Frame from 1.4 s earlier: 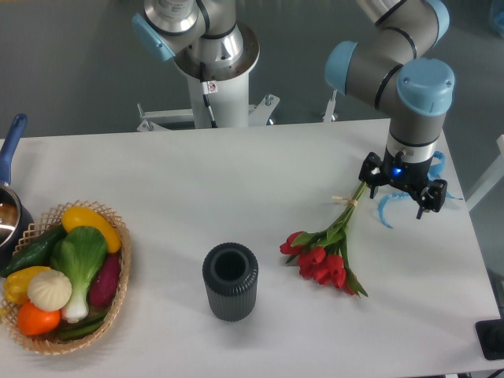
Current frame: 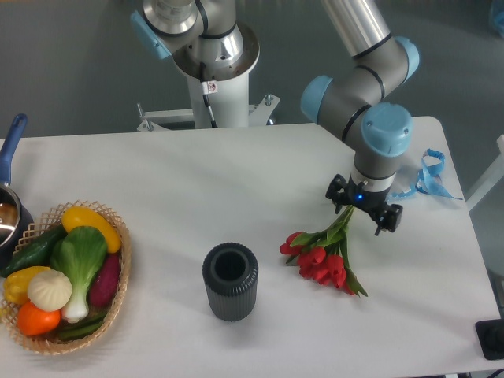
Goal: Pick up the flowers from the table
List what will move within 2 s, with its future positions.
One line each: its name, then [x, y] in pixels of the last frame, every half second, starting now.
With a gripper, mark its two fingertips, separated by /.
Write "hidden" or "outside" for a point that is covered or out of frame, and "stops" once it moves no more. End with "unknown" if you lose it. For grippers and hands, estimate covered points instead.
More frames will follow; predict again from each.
bouquet of red tulips: [328, 249] [328, 249] [328, 251] [352, 245] [373, 239]
gripper: [377, 232]/[340, 212] [364, 231]/[329, 211] [340, 228]/[338, 227] [359, 221]/[359, 221] [390, 213]/[390, 213]

